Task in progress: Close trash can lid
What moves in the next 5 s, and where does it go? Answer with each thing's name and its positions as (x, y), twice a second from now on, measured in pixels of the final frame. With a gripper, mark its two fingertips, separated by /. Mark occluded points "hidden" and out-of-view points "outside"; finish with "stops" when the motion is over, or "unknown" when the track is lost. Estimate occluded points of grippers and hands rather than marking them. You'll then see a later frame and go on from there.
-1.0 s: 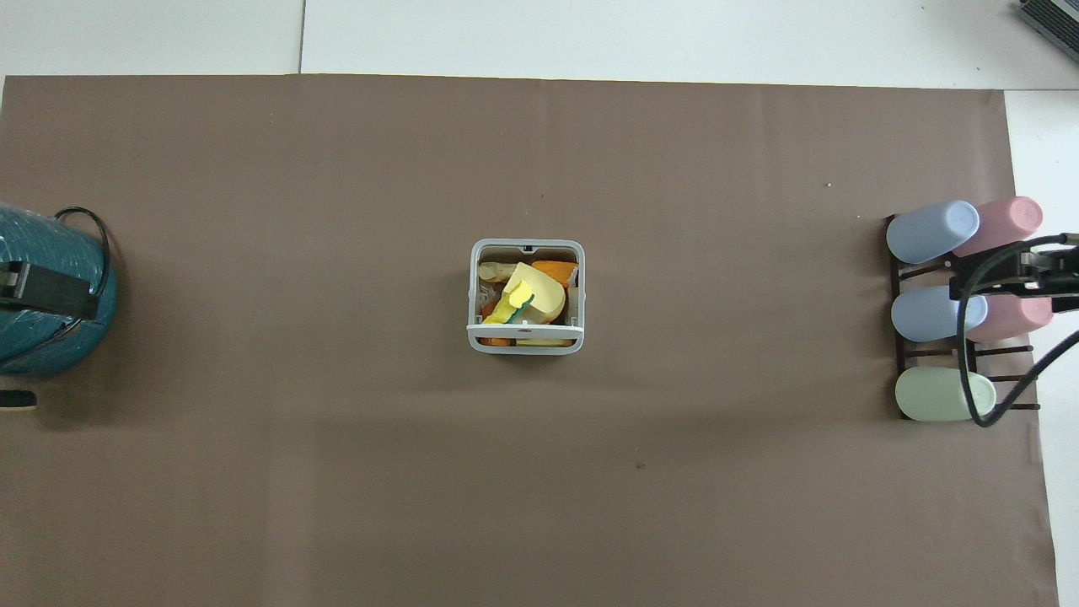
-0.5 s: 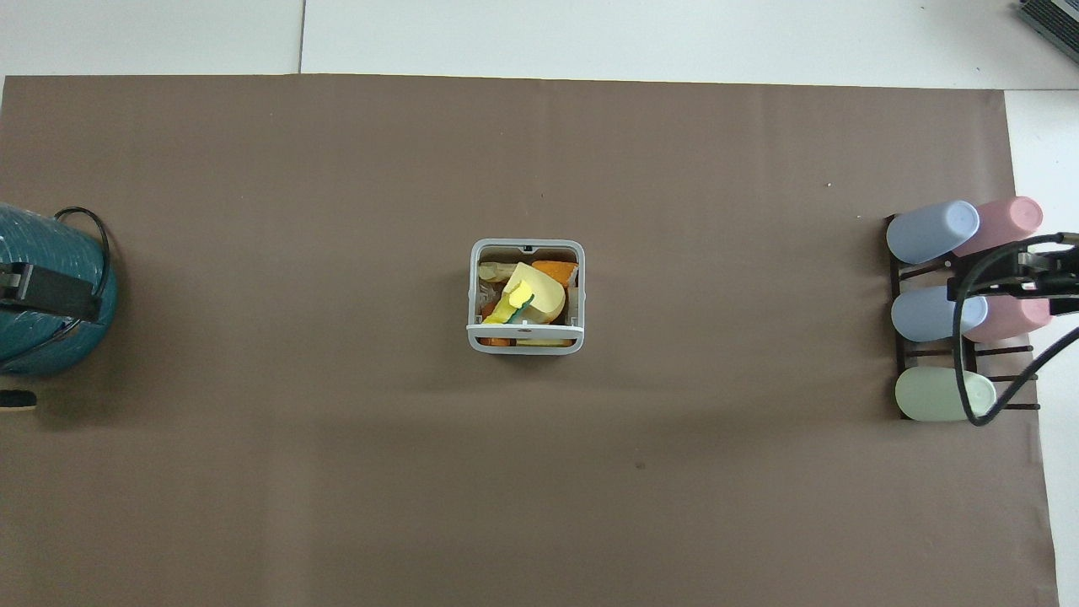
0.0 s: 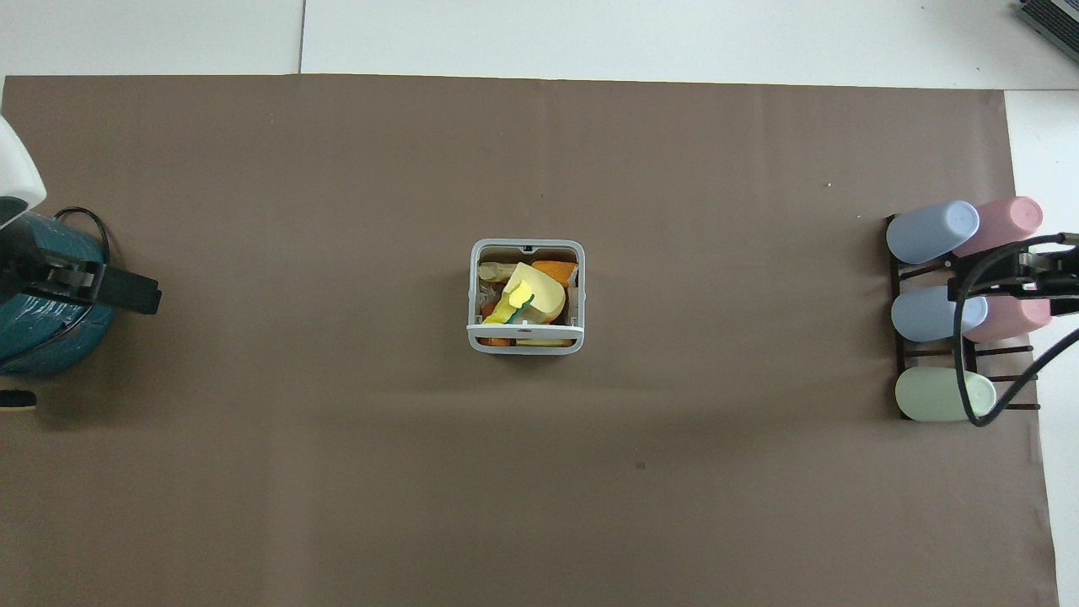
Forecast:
white trash can lid: (526, 334) (526, 334) (526, 334) (526, 334) (526, 334) (526, 334) (526, 322) (526, 303) stops
robot's left gripper: (151, 298)/(51, 280) (255, 304)/(161, 284) (364, 314)/(278, 296) (444, 337)/(358, 321) (512, 345)/(436, 337) (540, 341)/(479, 336) (526, 323)/(504, 321) (502, 290)/(501, 290) (502, 275)/(502, 275) (509, 265)/(508, 265) (516, 259)/(515, 259)

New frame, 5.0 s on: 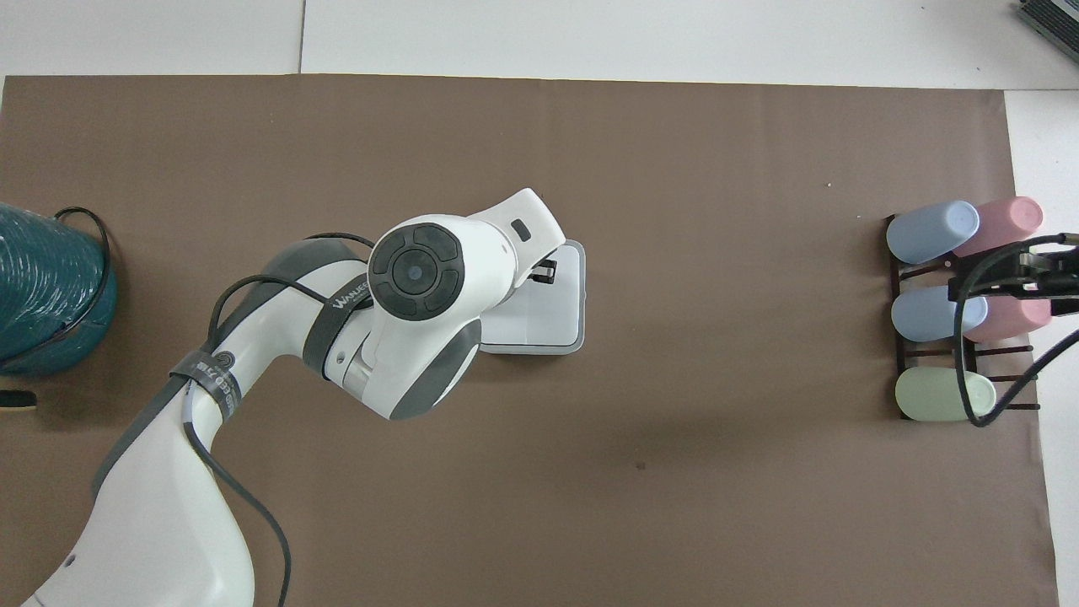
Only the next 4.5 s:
robot's left gripper: (517, 258)/(516, 258) (532, 254)/(531, 254) (523, 270)/(523, 270) (442, 272)/(398, 265) (382, 284)/(295, 274) (286, 275)/(196, 262) (187, 283)/(93, 274) (126, 273)/(34, 274) (108, 266)/(11, 264) (111, 268)/(10, 262)

